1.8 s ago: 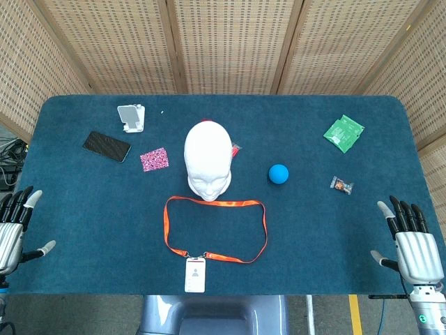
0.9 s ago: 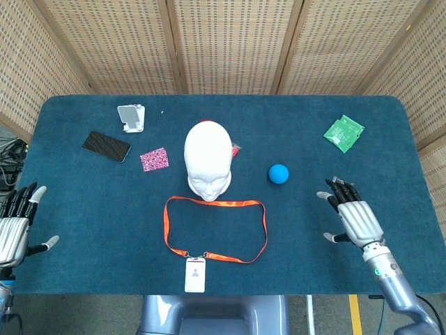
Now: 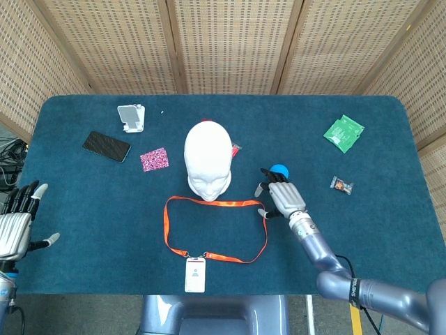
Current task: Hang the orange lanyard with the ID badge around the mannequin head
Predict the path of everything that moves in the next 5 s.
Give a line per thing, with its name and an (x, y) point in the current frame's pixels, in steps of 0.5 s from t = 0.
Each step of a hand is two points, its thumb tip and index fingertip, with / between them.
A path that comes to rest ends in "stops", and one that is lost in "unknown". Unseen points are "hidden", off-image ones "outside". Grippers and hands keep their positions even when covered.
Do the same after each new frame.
left robot hand: (58, 235)/(46, 185) (58, 235)/(46, 185) (59, 234)/(46, 184) (59, 234)/(46, 184) (61, 233)/(48, 184) (88, 214)/(86, 180) (132, 198)/(134, 179) (166, 201)/(169, 188) (177, 202)/(180, 193) (181, 201)/(183, 195) (181, 201)/(182, 197)
right robot hand: (259, 210)/(256, 195) (256, 209)/(254, 194) (254, 207)/(252, 196) (257, 208)/(257, 202) (258, 207)/(258, 203) (257, 208)/(257, 204) (257, 209)/(257, 205) (255, 210)/(255, 206) stops

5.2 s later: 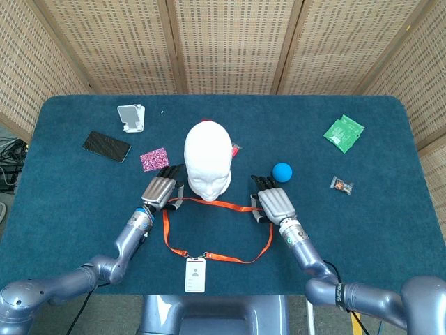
orange lanyard with ID badge: (211, 244) (211, 244) (211, 244) (211, 246) (209, 245) (205, 234) (199, 208) (197, 183) (200, 171) (202, 161) (198, 170)
left robot hand: (181, 201)/(181, 198) (181, 201)/(181, 198) (176, 200)/(176, 197) (173, 203)/(172, 200) (173, 204)/(172, 200) (170, 192)/(168, 189) (162, 171)/(160, 167) (160, 149)/(158, 145) (166, 130)/(164, 127) (168, 117)/(165, 115) (169, 119)/(159, 88)
right robot hand: (254, 211)/(254, 207) (255, 212)/(255, 208) (257, 214)/(257, 210) (255, 217)/(255, 213) (250, 217)/(249, 213) (247, 204)/(246, 200) (249, 179)/(247, 175) (251, 153)/(250, 149) (253, 134)/(253, 129) (259, 119)/(259, 115) (263, 125)/(267, 94)

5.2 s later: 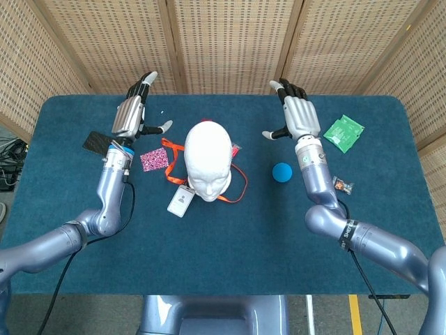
orange lanyard with ID badge: (195, 179) (194, 179) (194, 179) (194, 179) (194, 179) (194, 179) (194, 179) (194, 179) (195, 180) (196, 182) (198, 188)
left robot hand: (171, 122)/(155, 73) (159, 135)/(145, 80) (128, 160)/(135, 124) (121, 193)/(141, 167) (138, 207)/(159, 186) (155, 213)/(177, 196) (162, 211)/(180, 199) (167, 207)/(180, 207) (168, 204)/(178, 204) (170, 208)/(179, 206) (178, 223)/(187, 216)
right robot hand: (264, 133)/(271, 82) (272, 138)/(280, 86) (293, 164)/(298, 110) (330, 213)/(334, 161) (343, 233)/(347, 183) (347, 243)/(352, 194) (347, 242)/(350, 193) (348, 241)/(353, 193) stops

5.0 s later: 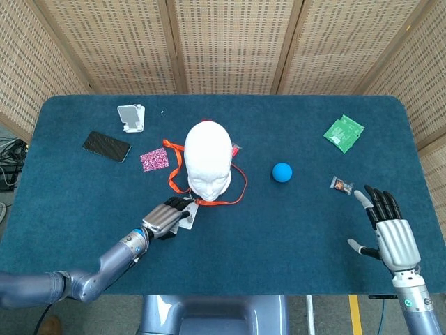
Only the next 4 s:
orange lanyard with ID badge: (198, 188) (198, 188) (198, 189) (201, 193) (206, 201) (210, 205) stops
left robot hand: (178, 223)/(187, 216) (174, 214)/(185, 208) (172, 209)/(184, 204) (181, 218)/(192, 213) (194, 229)/(207, 224) (200, 232)/(215, 226) (176, 231)/(191, 208) (120, 231)/(123, 183) (86, 222)/(73, 170)
right robot hand: (349, 241)/(355, 192) (349, 240)/(356, 192) (350, 240)/(357, 191) (352, 239)/(360, 190) (353, 238)/(362, 189) (354, 238)/(364, 188) (353, 239)/(362, 189) stops

